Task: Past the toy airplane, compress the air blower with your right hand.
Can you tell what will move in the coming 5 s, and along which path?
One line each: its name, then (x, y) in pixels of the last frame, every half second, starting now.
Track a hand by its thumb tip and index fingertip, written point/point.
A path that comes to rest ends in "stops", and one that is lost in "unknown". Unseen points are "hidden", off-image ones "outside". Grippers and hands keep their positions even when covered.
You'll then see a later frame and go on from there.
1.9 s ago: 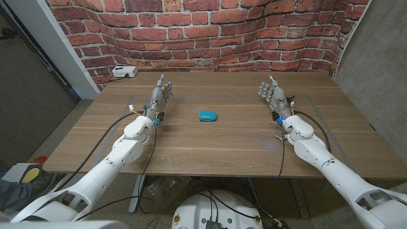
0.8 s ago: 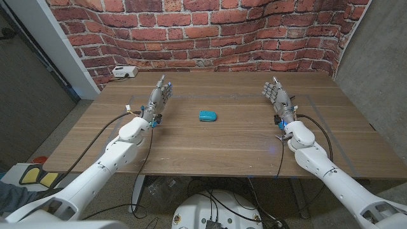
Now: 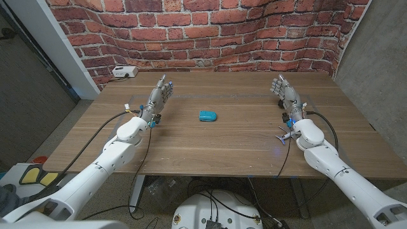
right robot hand: (280, 75)/(274, 80) (282, 71)/(277, 75) (286, 69)/(281, 74) (287, 69)/(285, 73) (287, 71)/(286, 73) (285, 74)/(287, 71) (283, 78)/(287, 70) (282, 80)/(286, 70) (282, 82)/(285, 71) (282, 86)/(283, 73) (281, 90)/(281, 76)

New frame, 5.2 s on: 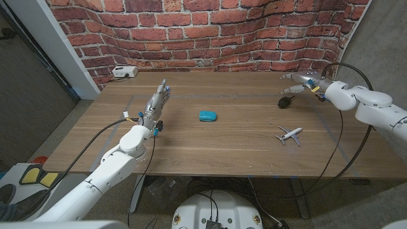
left robot hand: (165, 80)/(168, 87) (165, 80)/(168, 88) (165, 81)/(167, 90) (165, 82)/(168, 91) (166, 83)/(169, 91) (167, 83)/(169, 92) (169, 84)/(171, 93) stops
right robot hand: (281, 92)/(280, 78) (282, 96)/(280, 81) (285, 100)/(280, 84) (287, 103)/(280, 88) (287, 105)/(279, 90) (288, 106)/(279, 93) (289, 106)/(280, 96) (289, 106)/(281, 96) (289, 105)/(281, 95) (288, 104)/(282, 94) (289, 101)/(282, 91)

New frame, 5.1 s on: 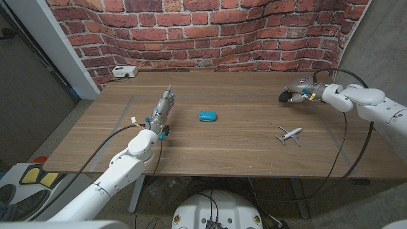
black rubber air blower: (286, 96) (287, 90) (288, 84) (289, 77) (290, 73) stops
left robot hand: (170, 85)/(172, 94) (170, 84)/(172, 92) (169, 82)/(172, 91) (168, 81)/(172, 89) (168, 79)/(172, 87) stops
right robot hand: (289, 101)/(282, 90) (290, 94)/(284, 83) (291, 89)/(286, 77) (292, 83)/(288, 71) (293, 79)/(289, 67) (293, 78)/(289, 67) (294, 78)/(290, 69) stops

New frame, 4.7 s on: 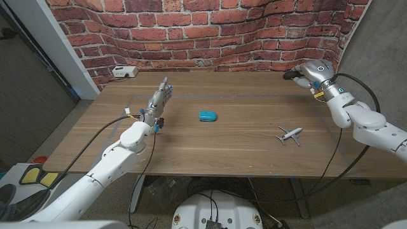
black rubber air blower: (292, 75) (292, 75) (291, 75) (291, 74) (291, 74) (291, 74) (289, 78) (287, 81) (289, 85) (289, 90) (289, 94)
right robot hand: (293, 78)/(291, 70) (293, 79)/(291, 70) (293, 80)/(291, 69) (291, 80)/(292, 67) (289, 79)/(292, 67) (289, 80)/(292, 67) (287, 83)/(289, 71) (286, 87)/(289, 74) (288, 90)/(290, 78) (288, 94)/(290, 82) (289, 98)/(290, 86)

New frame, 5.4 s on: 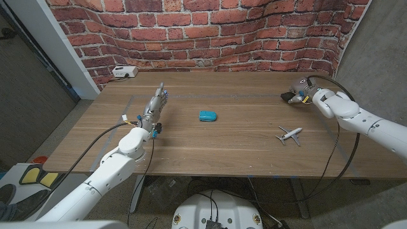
right robot hand: (289, 102)/(290, 90) (289, 104)/(291, 91) (290, 105)/(291, 91) (290, 104)/(291, 90) (290, 103)/(292, 87) (287, 97)/(292, 80) (286, 87)/(294, 73) (286, 75)/(296, 66) (283, 67)/(290, 64) (282, 63)/(285, 67) (283, 65)/(281, 71)

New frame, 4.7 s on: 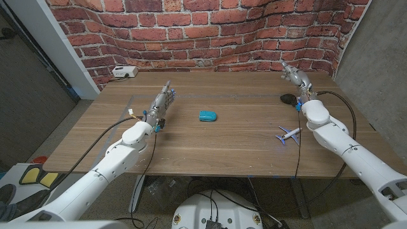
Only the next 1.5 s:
right robot hand: (282, 62)/(282, 70) (284, 67)/(280, 71) (281, 72)/(276, 75) (279, 75)/(273, 79)

